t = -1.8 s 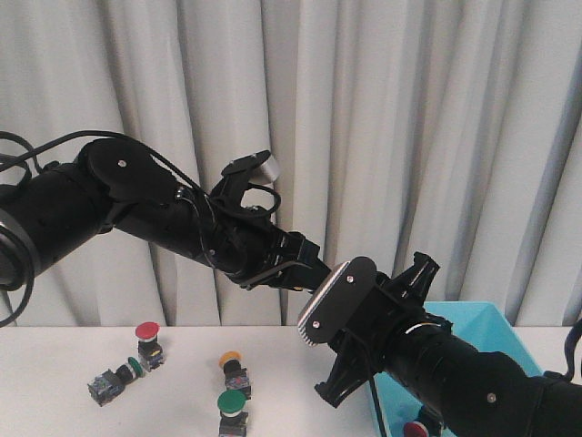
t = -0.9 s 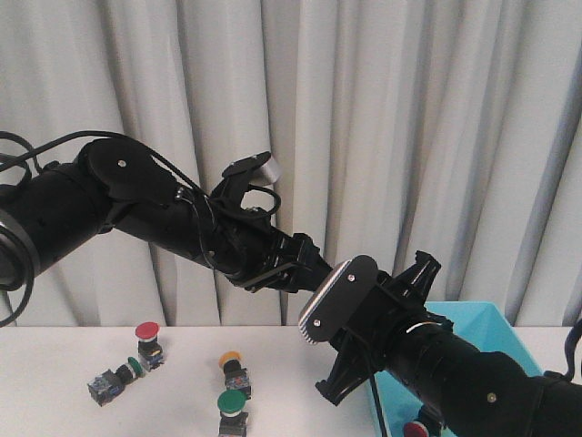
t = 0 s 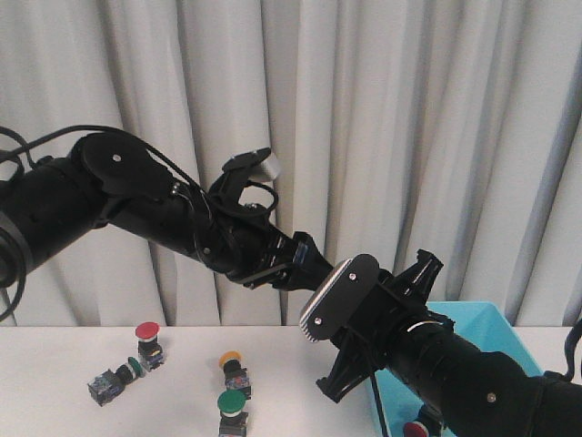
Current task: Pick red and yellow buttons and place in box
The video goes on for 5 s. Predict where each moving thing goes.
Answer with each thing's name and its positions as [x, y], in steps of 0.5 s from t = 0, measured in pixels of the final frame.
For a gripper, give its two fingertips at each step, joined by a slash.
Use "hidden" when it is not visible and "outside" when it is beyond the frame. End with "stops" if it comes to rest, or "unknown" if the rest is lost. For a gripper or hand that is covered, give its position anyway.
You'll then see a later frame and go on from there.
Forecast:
yellow push button: hidden [344, 270] [401, 246] [458, 222] [514, 200] [503, 287] [484, 362] [486, 388] [487, 403] hidden hidden
robot's left gripper: [303, 278]/[333, 283] [274, 250]/[305, 259] [186, 189]/[215, 199] [138, 172]/[139, 172] [137, 177]/[137, 177] [136, 182]/[136, 182] stops
robot's right gripper: [331, 308]/[350, 285] [345, 299]/[366, 278] [404, 278]/[429, 261] [461, 218]/[490, 210] [488, 228]/[514, 228] [473, 354]/[495, 353] [470, 404]/[493, 405] [484, 429]/[507, 429] outside outside [486, 423]/[515, 422]

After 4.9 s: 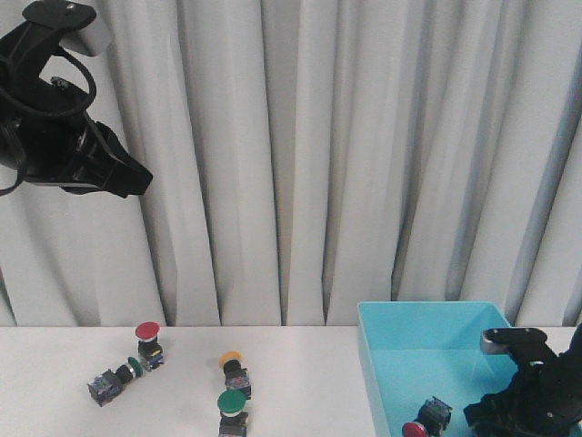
robot's left gripper: [140, 181]/[140, 181] [140, 181]/[140, 181] [140, 181]/[140, 181] [140, 181]/[140, 181] [140, 181]/[140, 181] [37, 99]/[37, 99] outside outside outside stops
robot's right gripper: [485, 435]/[514, 434] [526, 254]/[554, 250] outside outside stops

